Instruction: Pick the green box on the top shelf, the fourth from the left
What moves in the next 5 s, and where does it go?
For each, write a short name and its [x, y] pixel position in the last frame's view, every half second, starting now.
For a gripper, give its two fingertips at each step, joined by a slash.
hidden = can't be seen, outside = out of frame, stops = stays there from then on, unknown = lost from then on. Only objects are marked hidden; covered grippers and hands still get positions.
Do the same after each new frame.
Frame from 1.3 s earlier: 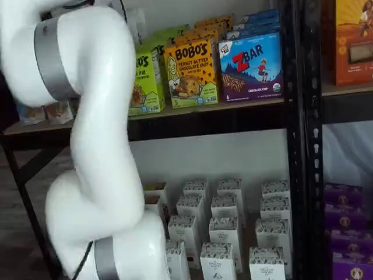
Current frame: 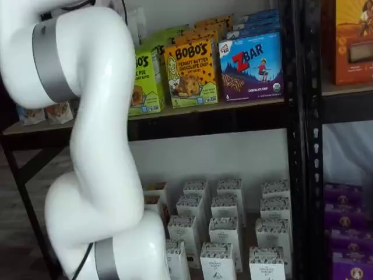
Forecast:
white gripper with black fingers: [97, 69]/[118, 66] [100, 68]/[121, 65] [107, 66]/[128, 64] [111, 65]/[132, 62] [115, 64]/[136, 62] [117, 65]/[138, 62] [118, 66]/[139, 64] [118, 68]/[139, 66] [117, 70]/[138, 68] stops

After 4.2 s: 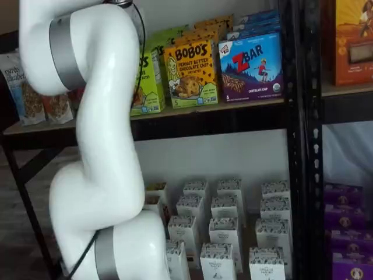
green Bobo's apple pie box: [141, 83] [141, 83] [141, 83] [141, 83] [140, 83] [140, 83] [136, 83] [132, 83] [127, 84] stops
white gripper with black fingers: [117, 71]/[138, 68] [117, 71]/[137, 69] [117, 72]/[136, 69] [117, 72]/[134, 69] [118, 72]/[132, 69] [119, 72]/[130, 69] [117, 72]/[127, 69] [114, 72]/[123, 69] [110, 72]/[120, 69] stops

